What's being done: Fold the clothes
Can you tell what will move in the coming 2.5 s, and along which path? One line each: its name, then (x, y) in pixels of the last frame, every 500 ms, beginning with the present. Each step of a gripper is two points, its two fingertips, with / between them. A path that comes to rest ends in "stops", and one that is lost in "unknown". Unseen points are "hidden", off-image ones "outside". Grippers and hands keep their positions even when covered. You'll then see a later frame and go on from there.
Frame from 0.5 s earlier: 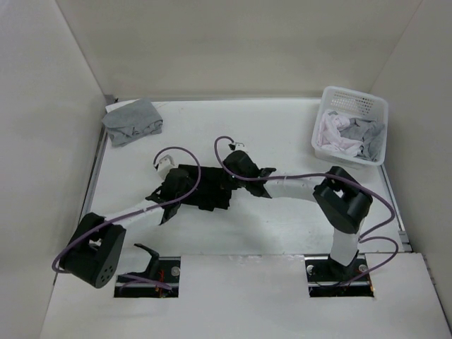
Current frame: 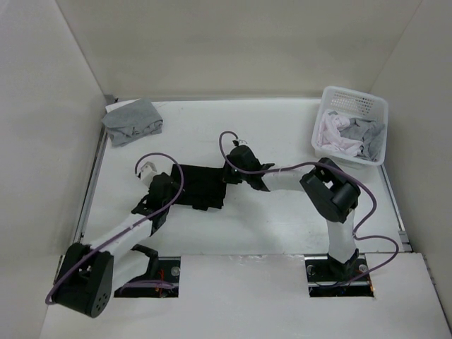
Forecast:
folded black garment: (199, 186) (200, 186) (204, 182) (207, 171) (171, 133) (143, 103)
robot's left gripper: (177, 187)/(182, 184) (170, 203)/(179, 193) (179, 197)/(187, 186) (193, 169)/(194, 167) (191, 113)/(192, 112) (123, 127)/(125, 116)
robot's right gripper: (219, 177)/(219, 177) (223, 168)/(233, 170) (224, 177)/(233, 178) (223, 184)/(232, 184) (234, 175)/(243, 176) (235, 176)/(245, 177)

